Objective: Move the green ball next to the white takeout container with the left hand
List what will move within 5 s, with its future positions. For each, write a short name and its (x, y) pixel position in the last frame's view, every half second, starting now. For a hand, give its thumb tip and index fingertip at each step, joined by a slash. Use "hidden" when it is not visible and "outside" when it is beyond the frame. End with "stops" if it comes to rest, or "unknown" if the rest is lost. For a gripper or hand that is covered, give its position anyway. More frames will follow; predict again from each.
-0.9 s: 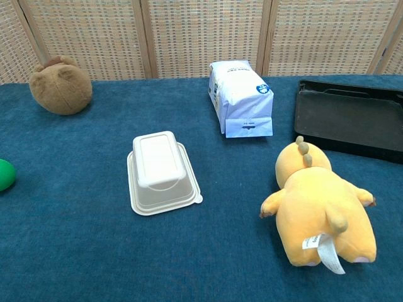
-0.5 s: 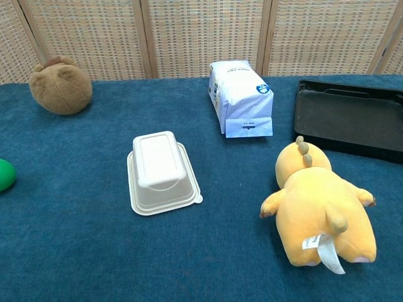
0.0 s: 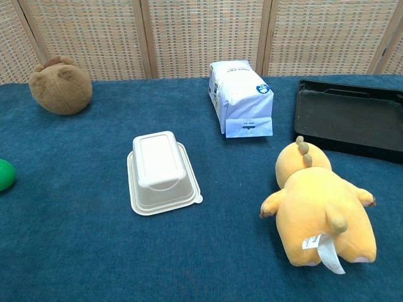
green ball: (0, 175) (0, 174) (1, 158) (37, 109) (169, 87) (223, 125) (220, 145) (209, 149) (202, 149) (199, 150) (200, 154)
five-fingered robot hand: outside (0, 186)/(14, 158) (0, 171)/(13, 143) (34, 124)/(50, 93) (165, 103)/(184, 75) (219, 139)/(238, 115) (217, 158)/(235, 137) (207, 163)/(226, 143) (204, 164)/(225, 143) (198, 149)/(225, 124) (183, 107)/(215, 69)

